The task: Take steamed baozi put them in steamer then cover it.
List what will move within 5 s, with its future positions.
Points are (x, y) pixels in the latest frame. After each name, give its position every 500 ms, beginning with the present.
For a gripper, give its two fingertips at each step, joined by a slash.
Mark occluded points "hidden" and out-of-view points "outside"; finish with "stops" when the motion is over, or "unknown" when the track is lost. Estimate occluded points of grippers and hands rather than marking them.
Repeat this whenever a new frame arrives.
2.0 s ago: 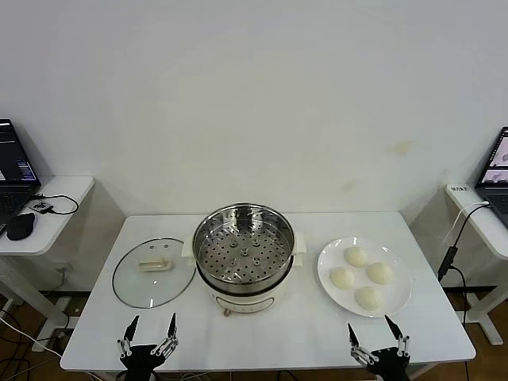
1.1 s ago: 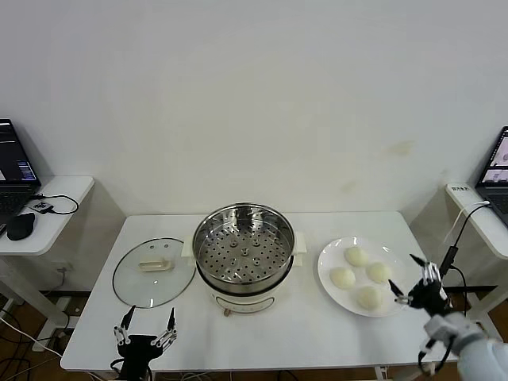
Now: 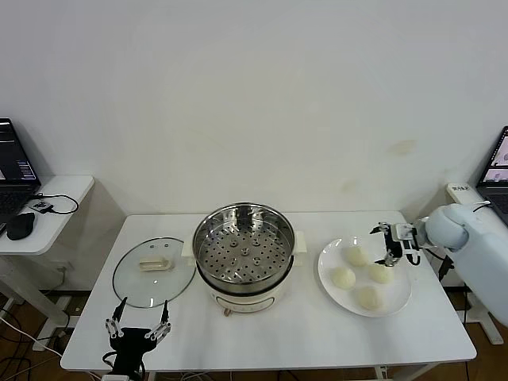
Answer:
white baozi: (356, 256) (356, 256) (357, 255) (357, 254) (355, 245) (338, 207) (284, 191) (248, 213) (243, 226) stops
robot's left gripper: (127, 299)/(166, 302) (122, 297)/(161, 299) (117, 298)/(156, 300) (116, 299)/(156, 300) (118, 298)/(158, 300) (122, 295)/(160, 296) (119, 294)/(157, 293) (117, 295)/(155, 293) stops
robot's right gripper: (369, 238)/(374, 265) (362, 239)/(368, 265) (356, 243)/(362, 267) (357, 247)/(361, 265) (357, 233)/(361, 251) (325, 182)/(329, 202) (262, 184)/(272, 204) (239, 213)/(254, 227) (236, 221)/(253, 231) (231, 217)/(251, 229) (231, 206)/(253, 223)

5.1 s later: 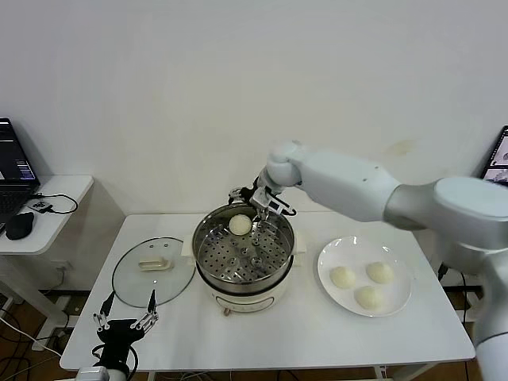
white baozi: (342, 277) (342, 277) (342, 277) (342, 277) (342, 277) (342, 277) (342, 274) (340, 243) (305, 221) (252, 215) (234, 230)
robot's left gripper: (115, 292)/(153, 291) (110, 286)/(150, 285) (107, 284)/(147, 284) (102, 287)/(141, 286) (100, 288)/(139, 287) (100, 289)/(139, 287) (101, 289)/(140, 287) (104, 285)/(143, 284) (103, 280)/(142, 280) (97, 282)/(136, 280) (97, 283)/(136, 281)
robot's right gripper: (238, 199)/(259, 219) (308, 202)/(322, 231) (349, 246)/(359, 276) (357, 258)/(365, 286) (346, 262)/(352, 289) (339, 265)/(345, 290) (342, 267)/(346, 287) (345, 236)/(349, 257) (295, 195)/(298, 218) (239, 216)/(240, 238) (220, 230)/(220, 251)

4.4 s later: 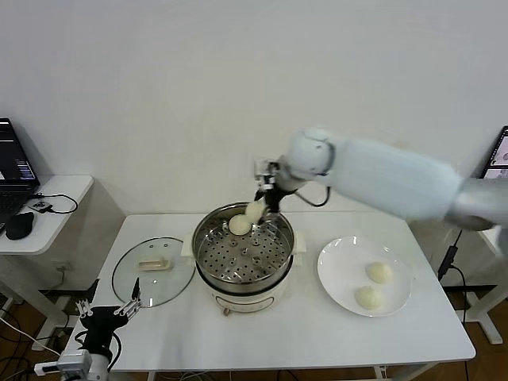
white baozi: (256, 211) (238, 226) (220, 241) (217, 244) stops
white baozi: (368, 298) (368, 298) (368, 298) (368, 298) (368, 298) (368, 298) (368, 298) (368, 298) (368, 298) (341, 277) (306, 250)
robot's left gripper: (98, 281)/(137, 279) (97, 283)/(136, 281) (96, 283)/(135, 281) (100, 280)/(139, 278) (104, 282)/(143, 281) (110, 282)/(148, 282) (106, 284)/(144, 284) (105, 285)/(143, 284) (106, 285)/(144, 285) (106, 283)/(144, 283) (104, 279)/(142, 279)
robot's right gripper: (249, 209)/(251, 231) (223, 228)/(223, 249) (220, 229)/(220, 256) (261, 212)/(267, 240) (336, 235)/(346, 266) (373, 273)/(382, 304) (381, 283)/(389, 313) (373, 285)/(379, 312) (371, 289)/(376, 310) (373, 269)/(376, 289) (337, 207)/(341, 227)

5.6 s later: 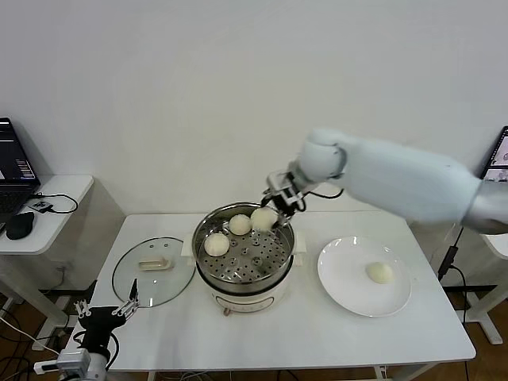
white baozi: (264, 219) (241, 249) (237, 263) stops
white baozi: (379, 272) (379, 272) (379, 272) (379, 272) (379, 272) (379, 272) (379, 272) (379, 272) (379, 272) (380, 268) (376, 247)
robot's right gripper: (258, 214)/(269, 234) (233, 245)/(249, 261) (230, 257)/(249, 271) (238, 241)/(262, 262) (306, 222)/(321, 250) (378, 250)/(385, 281) (401, 262)/(407, 291) (386, 258)/(391, 284) (381, 262)/(385, 283) (382, 265)/(385, 279) (381, 240)/(383, 256)

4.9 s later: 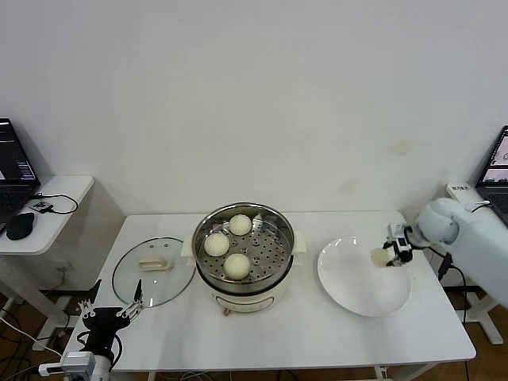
white baozi: (383, 256) (346, 212) (283, 210) (274, 223) (266, 236) (263, 241) stops
robot's left gripper: (101, 281)/(140, 281) (101, 277)/(140, 277) (94, 278)/(134, 277) (90, 277)/(130, 276) (91, 277)/(131, 276) (92, 276)/(132, 275) (94, 278)/(134, 277) (99, 276)/(138, 279) (116, 263)/(140, 280) (137, 255)/(148, 275) (142, 245)/(149, 264)
robot's right gripper: (384, 248)/(387, 264) (345, 204)/(347, 221) (285, 203)/(286, 220) (265, 228)/(265, 244) (265, 231)/(266, 250) (271, 213)/(270, 242) (279, 184)/(264, 211) (344, 197)/(315, 212) (463, 253)/(422, 253) (494, 287)/(450, 282) (504, 305)/(459, 298)

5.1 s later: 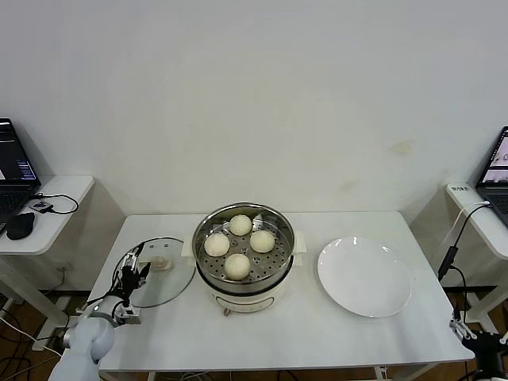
glass lid with cream handle: (154, 272) (154, 272) (151, 270) (137, 259) (124, 248) (124, 237) (177, 237) (212, 240) (229, 241) (241, 241) (244, 243)
robot's left gripper: (142, 243)/(149, 262) (146, 236)/(152, 256) (151, 242)/(154, 252) (149, 247)/(149, 248) (120, 233)/(121, 235) (114, 206)/(116, 208) (176, 207)/(177, 209) (209, 210)/(210, 212) (235, 204)/(236, 206) (244, 209)/(244, 211) (245, 213)/(245, 215)
robot's right gripper: (503, 307)/(459, 300) (500, 314)/(456, 307) (492, 316)/(449, 310) (486, 315)/(444, 308) (479, 310)/(437, 305) (462, 308)/(422, 305) (434, 305)/(397, 304) (416, 304)/(380, 305) (411, 307)/(375, 309) (409, 309)/(374, 311) (407, 310)/(372, 313)

